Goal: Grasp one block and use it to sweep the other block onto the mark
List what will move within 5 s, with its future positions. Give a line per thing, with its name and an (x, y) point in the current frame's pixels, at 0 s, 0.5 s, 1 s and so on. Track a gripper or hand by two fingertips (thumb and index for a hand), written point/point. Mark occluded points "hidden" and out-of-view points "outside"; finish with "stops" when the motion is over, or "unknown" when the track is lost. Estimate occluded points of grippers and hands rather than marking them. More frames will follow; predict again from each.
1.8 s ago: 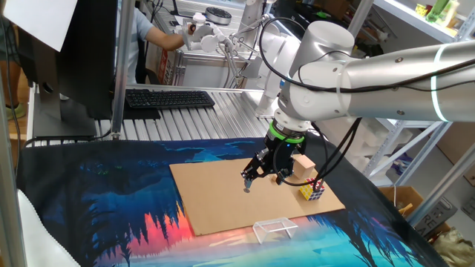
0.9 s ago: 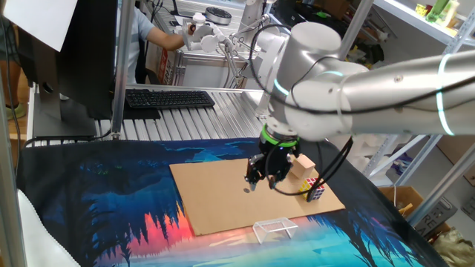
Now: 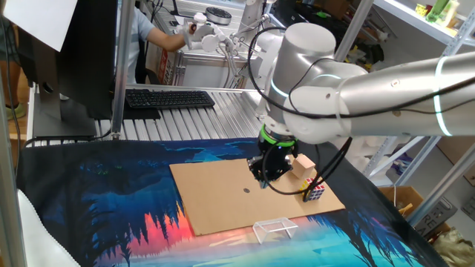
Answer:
operator's hand: (194, 26)/(197, 28) (197, 24)/(200, 26) (203, 22)/(206, 24) (208, 20)/(211, 22) (203, 20)/(206, 23) (198, 21)/(202, 23) (190, 20)/(194, 22) (184, 19)/(188, 22) (185, 20)/(189, 22) (190, 20)/(193, 22) (197, 21)/(201, 23)
gripper: (262, 186)/(262, 186) (267, 178)/(267, 178) (273, 168)/(273, 168) (282, 159)/(282, 159) (288, 163)/(288, 163) (287, 161)/(287, 161) (287, 162)/(287, 162) (287, 162)/(287, 162) (287, 162)/(287, 162) (288, 155)/(288, 155) (301, 151)/(301, 151)

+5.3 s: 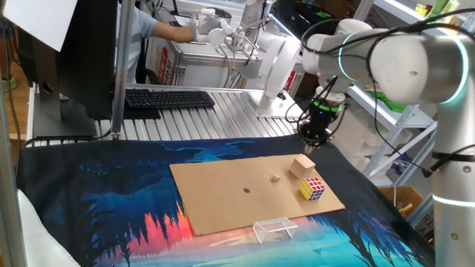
operator's hand: (202, 22)/(206, 24) (204, 23)/(207, 25) (205, 24)/(209, 27) (204, 26)/(208, 28) (204, 28)/(208, 30) (204, 29)/(208, 31) (204, 31)/(208, 33) stops
gripper: (306, 152)/(306, 152) (305, 147)/(309, 149) (302, 146)/(310, 152) (299, 148)/(307, 155) (298, 150)/(309, 158) (297, 151)/(308, 160) (296, 152)/(311, 164) (297, 156)/(312, 168) (296, 156)/(311, 168) (296, 158)/(310, 170) (298, 160)/(309, 169)

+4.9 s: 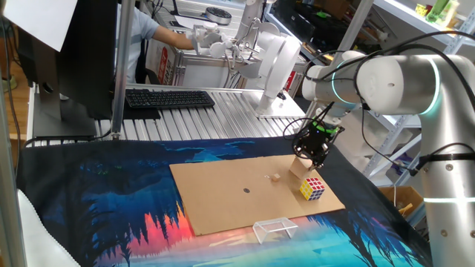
large wooden block: (302, 167) (301, 167) (299, 166) (295, 164) (291, 168) (289, 171) (286, 172) (283, 172) (280, 175) (277, 178) (274, 180)
small wooden block: (275, 177) (275, 177) (275, 177) (275, 177) (275, 177) (275, 177) (275, 177) (272, 179) (267, 181) (264, 183) (262, 186)
operator's hand: (204, 33)/(208, 36) (204, 33)/(208, 36) (202, 33)/(206, 35) (199, 32)/(203, 34) (195, 33)/(199, 36) (194, 34)/(197, 36) (192, 34)/(195, 36) (189, 33)/(193, 36) (186, 34)/(190, 36) (184, 34)/(188, 36) (181, 34)/(185, 37)
gripper: (298, 160)/(309, 169) (297, 160)/(309, 169) (294, 158)/(305, 167) (290, 157)/(302, 166) (286, 163)/(298, 172) (284, 164)/(296, 172) (283, 165)/(294, 174) (279, 164)/(291, 174) (276, 168)/(288, 177) (273, 170)/(284, 180) (270, 174)/(281, 184)

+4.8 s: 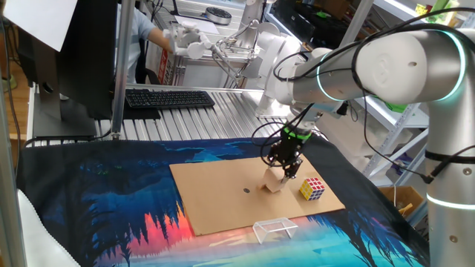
large wooden block: (275, 179) (273, 181) (271, 183) (268, 184) (266, 185) (265, 185) (265, 184) stops
small wooden block: (262, 185) (261, 186) (260, 187) (257, 189) (255, 190) (254, 190) (253, 190) (252, 190) stops
gripper: (271, 172)/(282, 182) (268, 174)/(279, 184) (267, 175)/(277, 186) (266, 174)/(275, 185) (263, 177)/(272, 188) (263, 177)/(272, 189) (263, 176)/(271, 188) stops

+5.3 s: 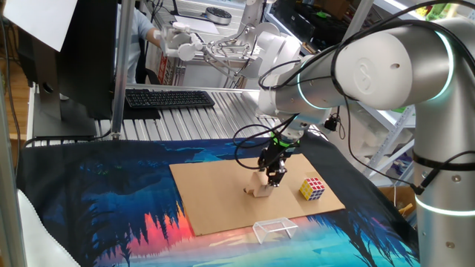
large wooden block: (261, 184) (261, 184) (261, 184) (262, 182) (262, 182) (262, 182) (266, 183) (271, 183) (276, 185) (275, 193) (272, 195)
operator's hand: (173, 35)/(177, 37) (173, 35)/(177, 37) (173, 34)/(177, 36) (174, 33)/(177, 35) (177, 28)/(181, 30) (189, 27)/(193, 29) (195, 27)/(199, 29) (199, 27)/(203, 29) (201, 27)/(205, 29) (200, 28)/(203, 30) (197, 28)/(200, 30)
gripper: (260, 176)/(267, 188) (260, 176)/(267, 188) (260, 176)/(267, 188) (260, 174)/(268, 186) (260, 174)/(268, 185) (259, 174)/(269, 185) (262, 174)/(272, 185) (267, 174)/(278, 185) (272, 177)/(284, 187) (273, 185)/(283, 196) (270, 187)/(280, 198)

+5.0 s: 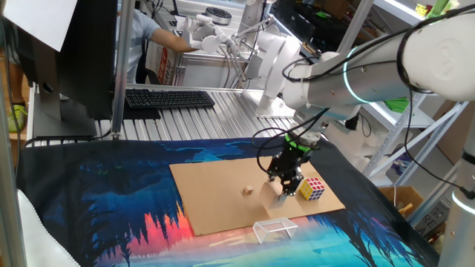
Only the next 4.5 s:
large wooden block: (272, 195) (268, 200) (263, 203) (261, 203) (259, 201) (258, 200) (257, 199) (256, 198) stops
operator's hand: (197, 28)/(200, 30) (194, 30)/(198, 33) (192, 33)/(195, 35) (191, 32)/(194, 35) (190, 32)/(194, 34) stops
gripper: (270, 187)/(280, 199) (267, 192)/(276, 204) (262, 195)/(271, 207) (259, 193)/(268, 206) (259, 193)/(268, 205) (258, 192)/(267, 204) (256, 190)/(265, 203) (255, 189)/(264, 202) (254, 188)/(262, 201) (253, 187)/(261, 199)

